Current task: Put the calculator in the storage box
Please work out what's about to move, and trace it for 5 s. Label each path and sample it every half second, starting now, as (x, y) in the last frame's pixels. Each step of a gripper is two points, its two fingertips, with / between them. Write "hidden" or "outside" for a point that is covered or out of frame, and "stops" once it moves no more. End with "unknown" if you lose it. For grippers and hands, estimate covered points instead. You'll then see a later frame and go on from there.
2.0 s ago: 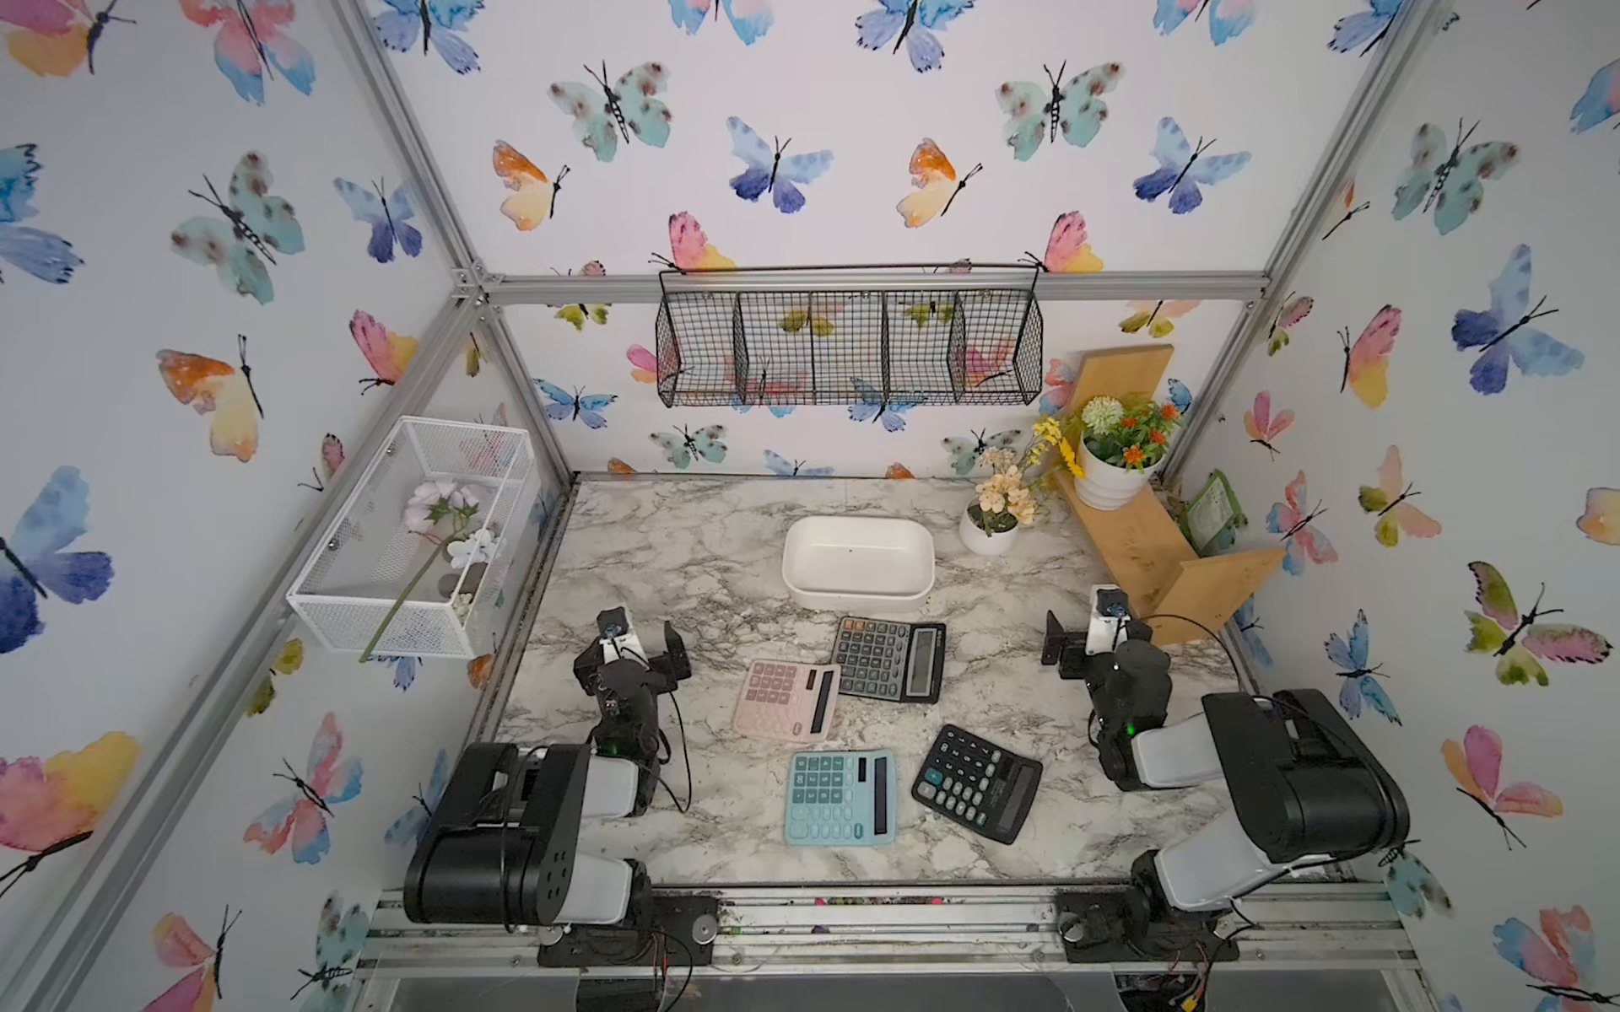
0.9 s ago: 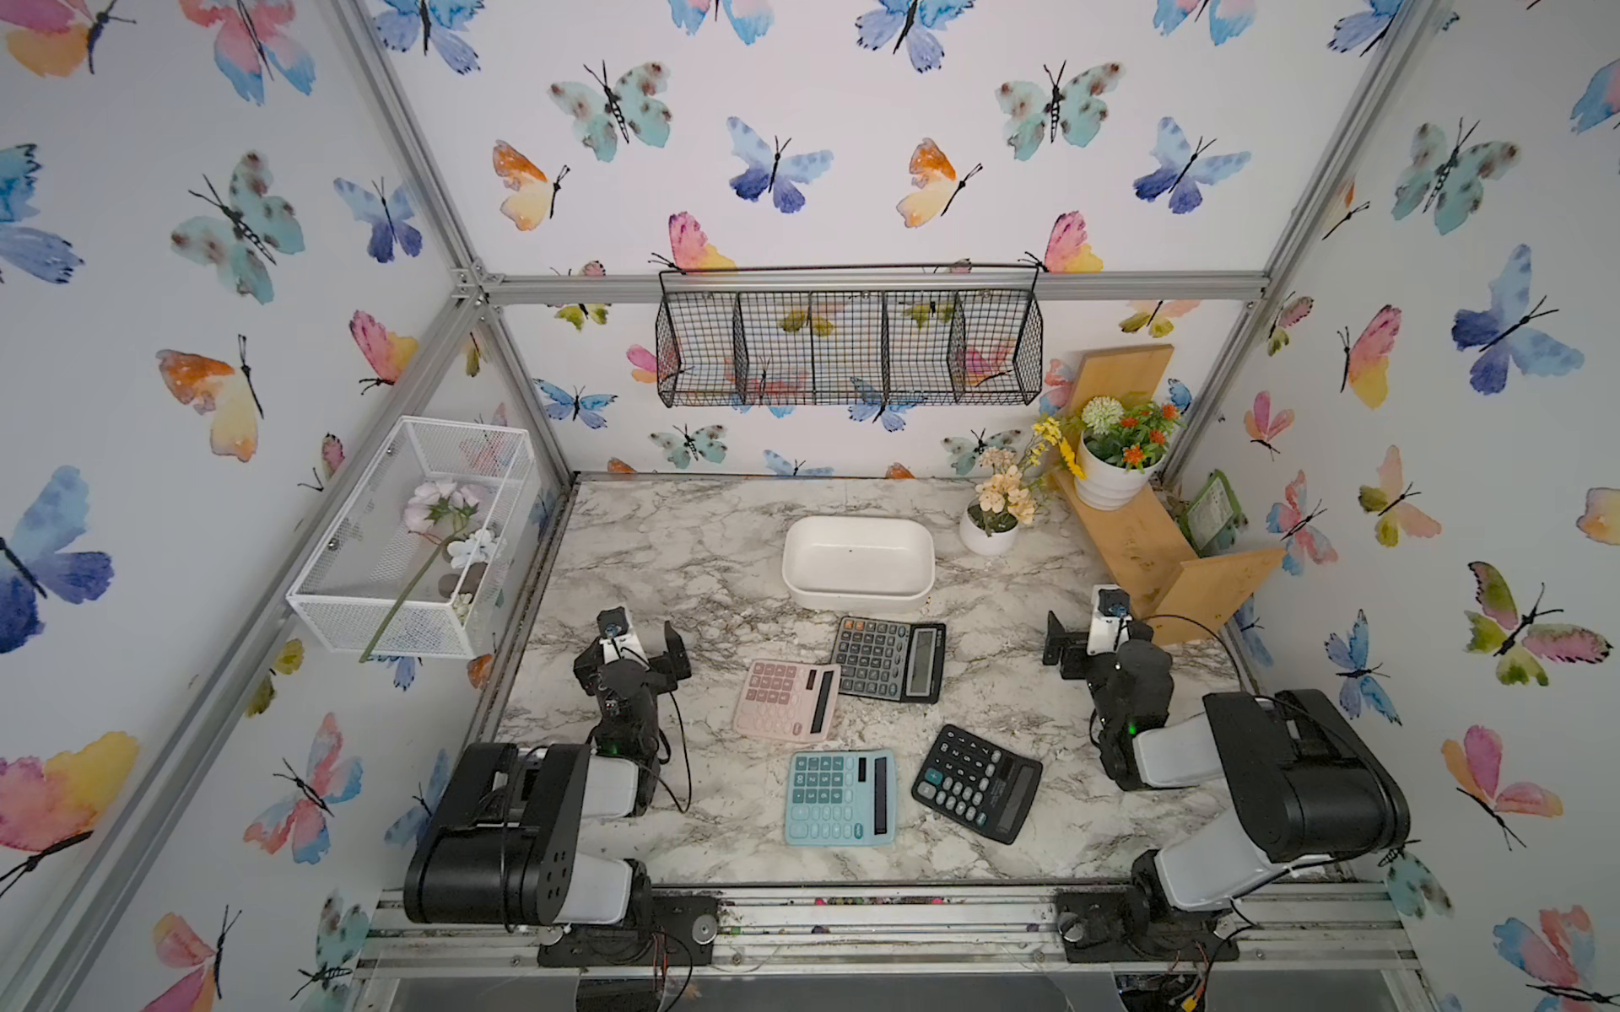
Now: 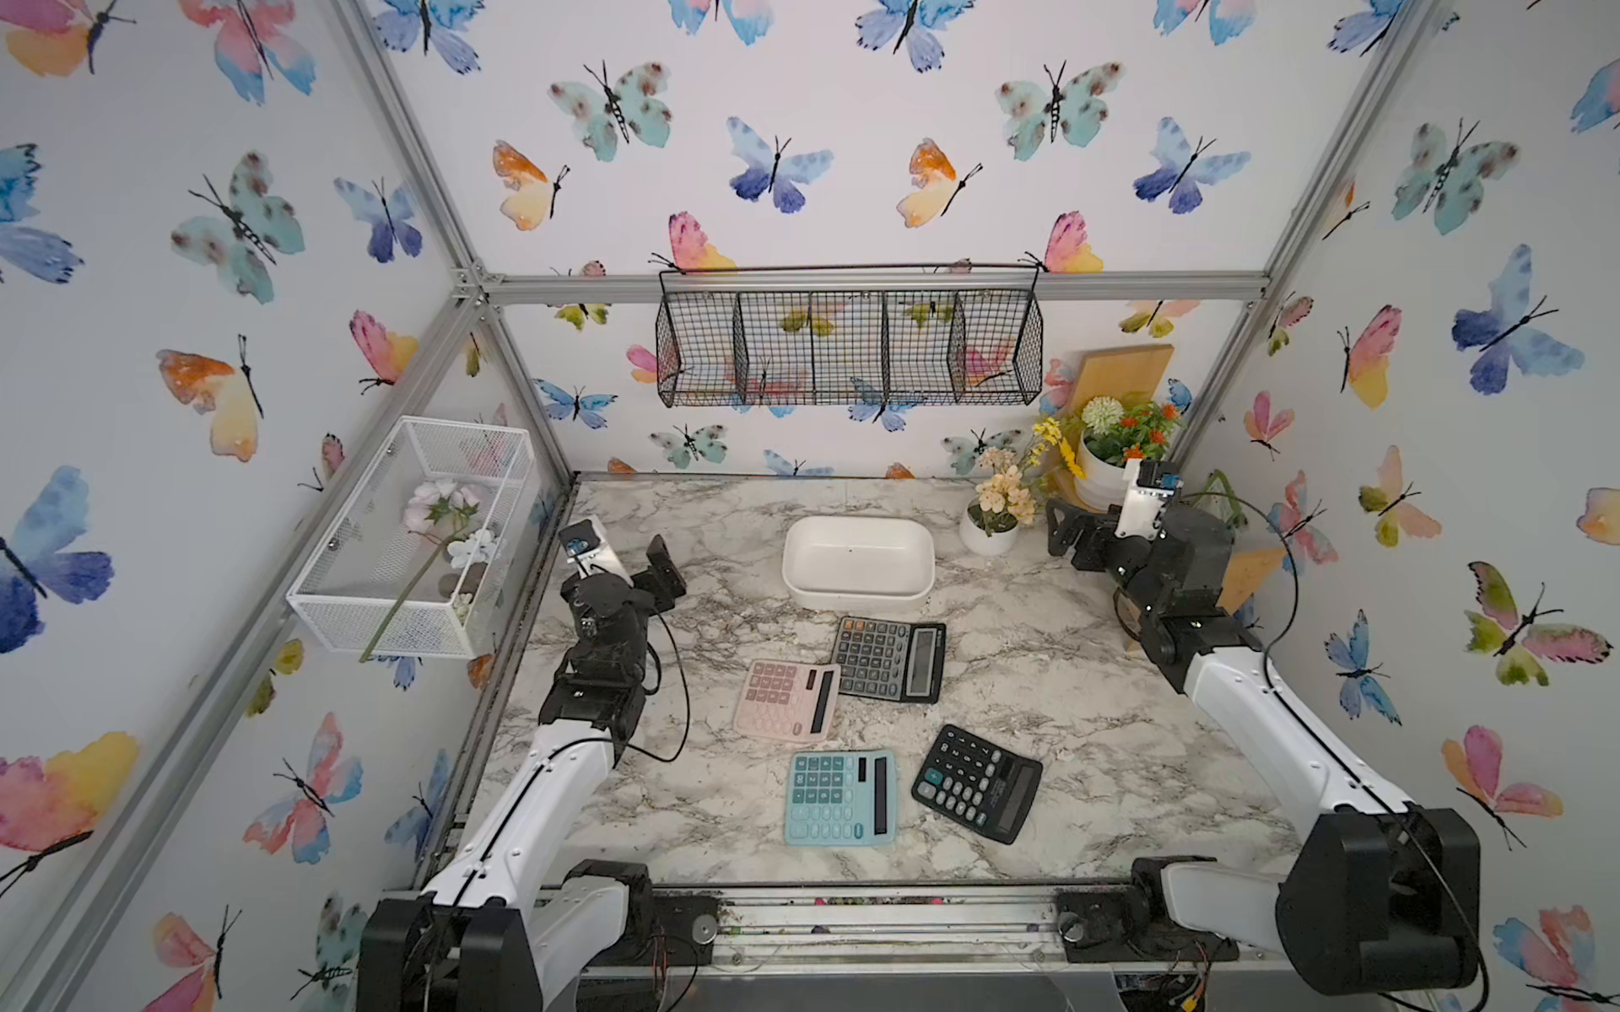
black calculator: (977, 782) (977, 782) (977, 782) (975, 781) (974, 773) (985, 744) (1007, 655) (919, 539) (887, 548) (869, 562) (863, 567)
robot's left gripper: (602, 561)/(661, 540) (668, 616)/(725, 600) (703, 631)/(758, 618) (714, 624)/(769, 613) (713, 625)/(768, 614) stops
robot's right gripper: (1054, 505)/(1111, 510) (1046, 619)/(1078, 647) (1023, 722)/(1051, 758) (1006, 768)/(1032, 798) (995, 777)/(1008, 790) (1017, 747)/(1021, 750) (1043, 661)/(1049, 663) (950, 535)/(954, 536) (905, 530)/(908, 531) (896, 551)/(904, 553) (895, 545)/(914, 549)

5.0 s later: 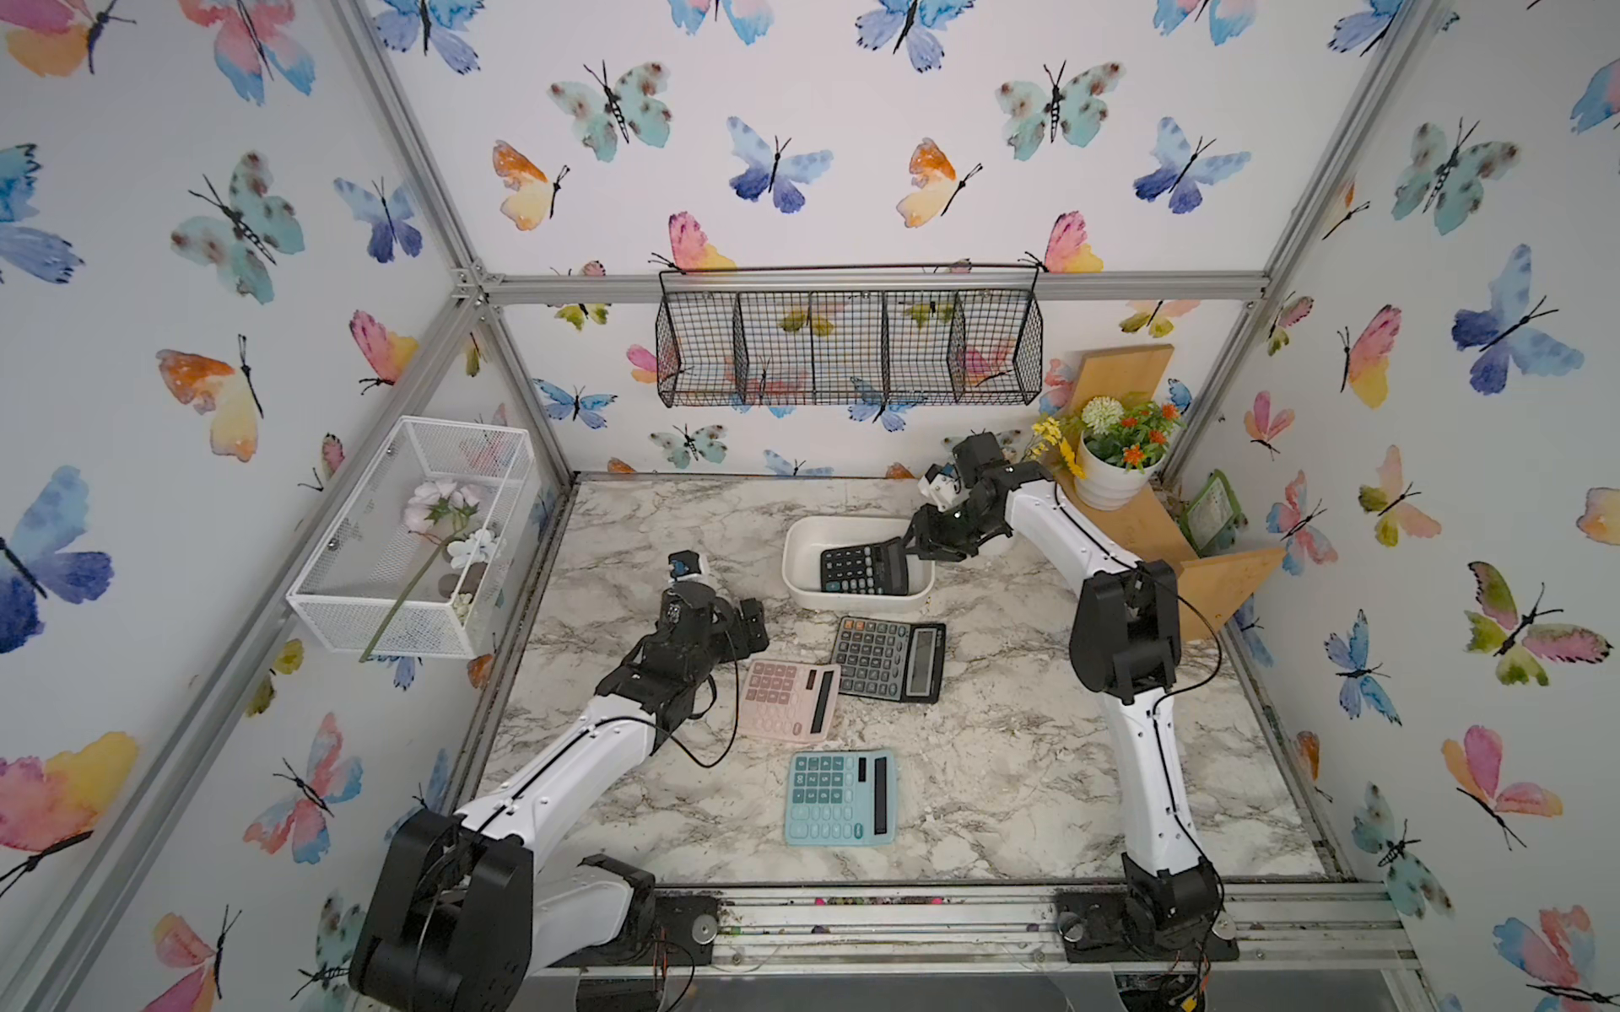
grey calculator: (888, 660) (888, 660) (887, 660) (883, 660) (879, 651) (925, 652) (904, 608) (884, 563) (865, 552) (850, 552) (846, 558)
robot's right gripper: (895, 545)/(914, 549) (927, 605)/(950, 610) (922, 639)/(944, 649) (917, 646)/(939, 657) (914, 642)/(917, 643) (957, 640)/(961, 641) (957, 601)/(962, 602) (923, 546)/(927, 547) (889, 530)/(893, 531) (877, 537)/(881, 539) (869, 550)/(879, 556)

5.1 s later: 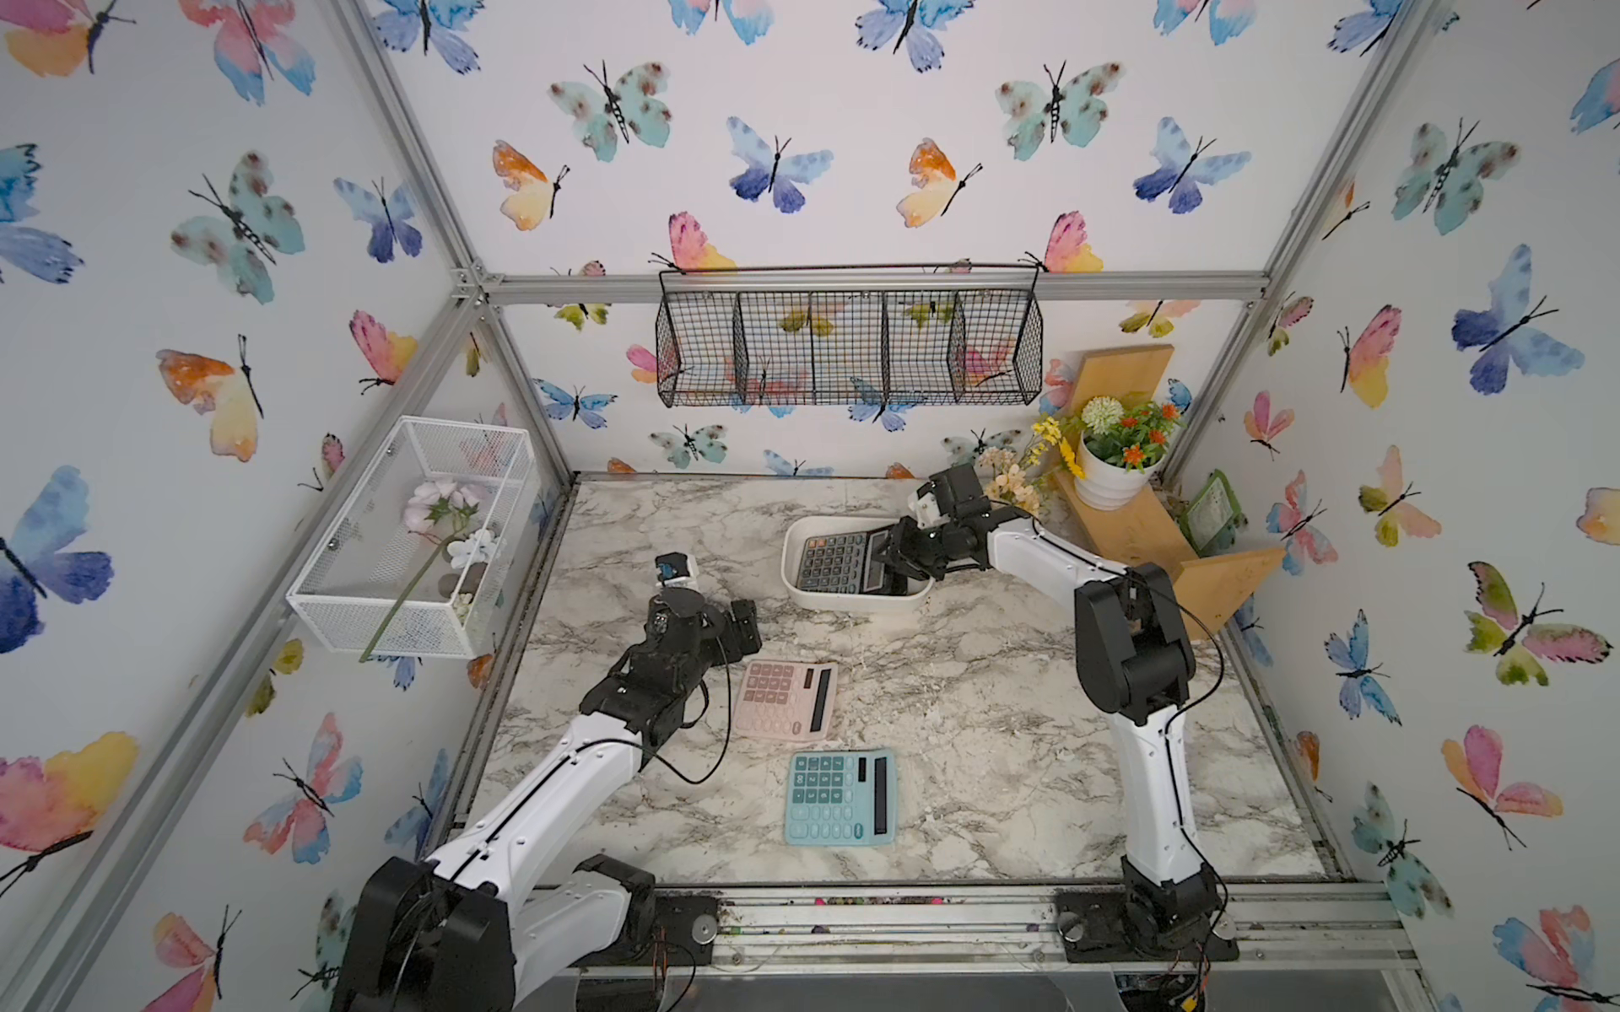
pink calculator: (785, 698) (785, 698) (785, 698) (785, 698) (780, 698) (777, 711) (780, 711) (788, 707) (820, 667) (847, 600) (846, 545)
robot's right gripper: (868, 551)/(880, 559) (900, 520)/(929, 533) (840, 702)/(872, 708) (808, 696)/(839, 704) (803, 691)/(820, 696) (815, 692)/(818, 693) (803, 693)/(824, 696) (803, 694)/(807, 695) (850, 665)/(855, 666) (887, 557)/(891, 558) (872, 530)/(876, 531)

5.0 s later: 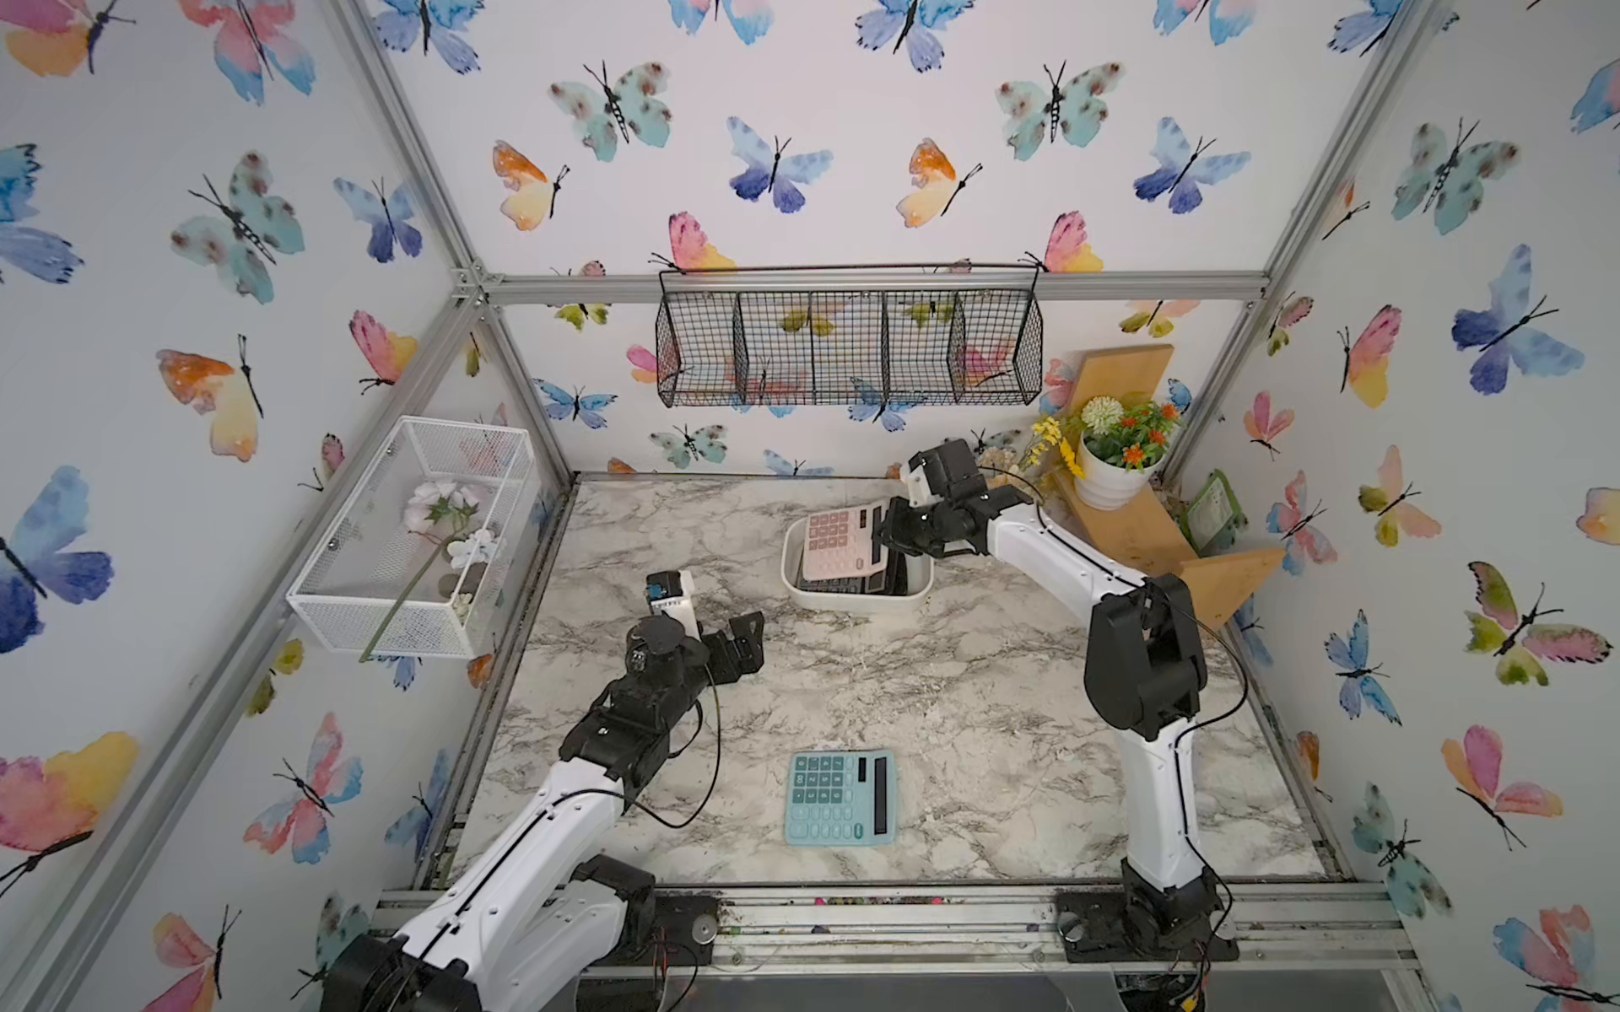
light blue calculator: (840, 797) (840, 797) (840, 797) (840, 797) (840, 797) (840, 797) (841, 796) (845, 768) (846, 620) (830, 528) (830, 539)
robot's right gripper: (871, 531)/(875, 533) (860, 542)/(864, 544) (870, 543)/(892, 552) (920, 687)/(941, 693) (886, 779)/(906, 785) (878, 781)/(893, 786) (880, 788)/(887, 791) (887, 772)/(891, 774) (900, 565)/(905, 567) (857, 518)/(862, 519) (858, 522)/(863, 523)

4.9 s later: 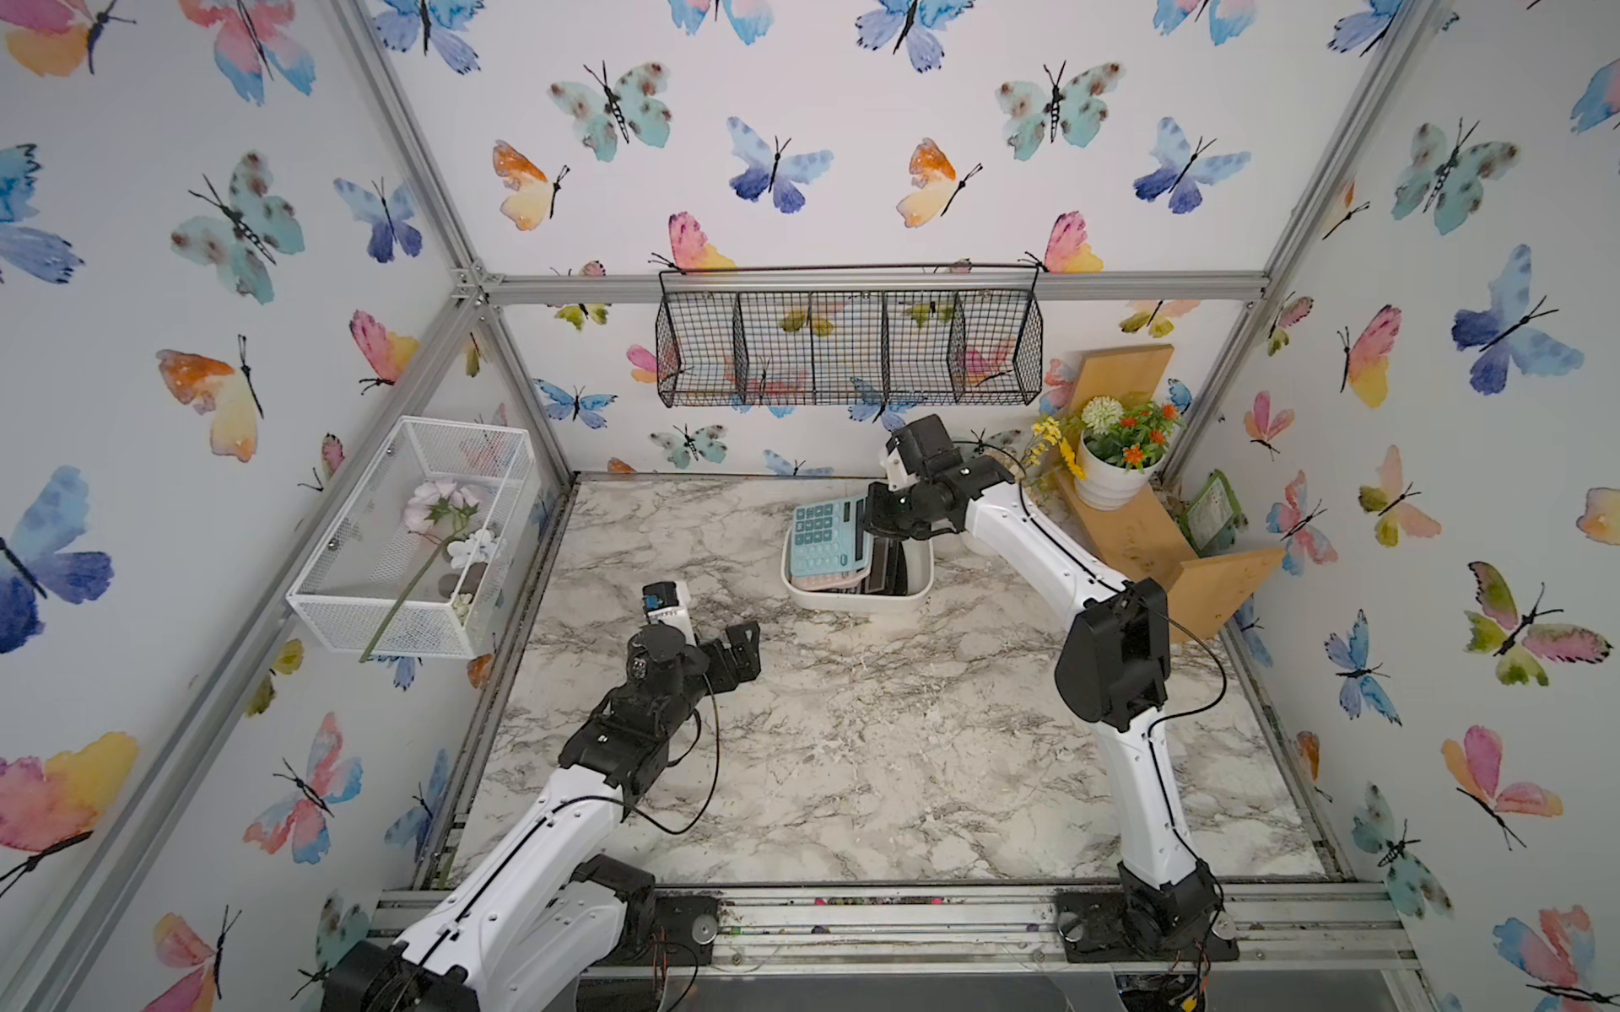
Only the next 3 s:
robot's left gripper: (698, 639)/(756, 626) (698, 644)/(757, 630) (684, 643)/(744, 627) (606, 658)/(669, 629) (589, 666)/(656, 641) (606, 648)/(672, 633) (606, 635)/(672, 621)
robot's right gripper: (859, 520)/(863, 521) (851, 529)/(869, 533) (901, 510)/(939, 516) (991, 609)/(1057, 600) (1066, 628)/(1135, 635) (1063, 614)/(1128, 618) (1057, 613)/(1121, 616)

